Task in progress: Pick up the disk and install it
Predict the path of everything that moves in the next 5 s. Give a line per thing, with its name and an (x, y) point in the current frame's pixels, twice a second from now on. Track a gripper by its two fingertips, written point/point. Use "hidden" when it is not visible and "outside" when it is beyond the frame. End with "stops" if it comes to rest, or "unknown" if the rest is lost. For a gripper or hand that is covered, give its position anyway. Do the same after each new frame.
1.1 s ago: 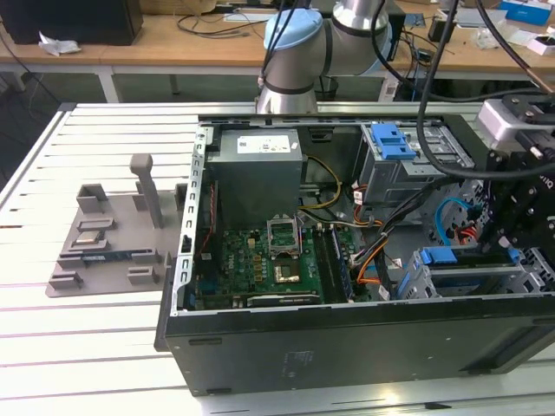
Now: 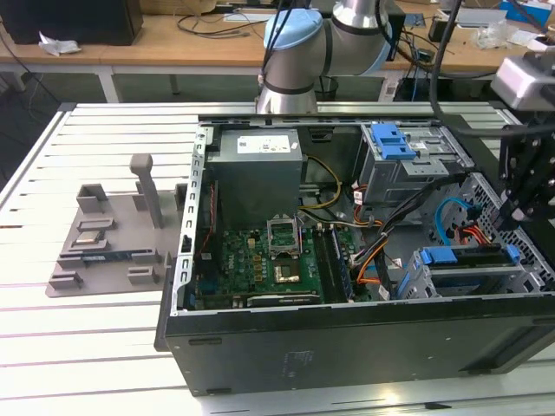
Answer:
blue SATA cable: (452, 218) (452, 218) (452, 218) (452, 218) (451, 218) (450, 218) (449, 220) (449, 224) (450, 227) stops
robot gripper: (497, 226)/(501, 231) (494, 214)/(503, 227) (484, 208)/(494, 224) (467, 205)/(477, 221) (465, 205)/(475, 221) (463, 205)/(473, 221) (462, 211)/(469, 225) (463, 222)/(467, 233) (464, 235)/(467, 242) (464, 240)/(467, 247) (464, 244)/(467, 251)

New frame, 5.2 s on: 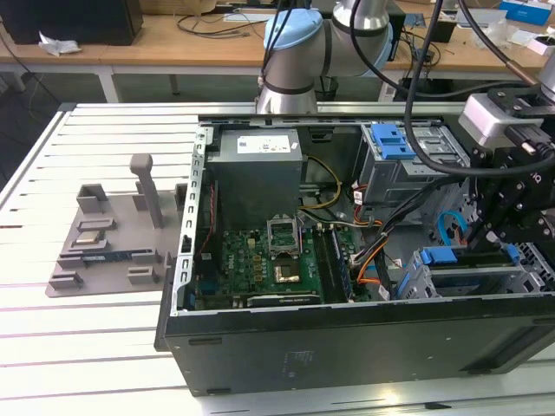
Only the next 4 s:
robot gripper: (464, 245)/(467, 252) (465, 245)/(468, 252) (465, 244)/(469, 251) (466, 243)/(469, 250) (466, 243)/(470, 250) (465, 244)/(468, 251) (471, 236)/(475, 243) (483, 223)/(487, 230) (490, 209)/(497, 221)

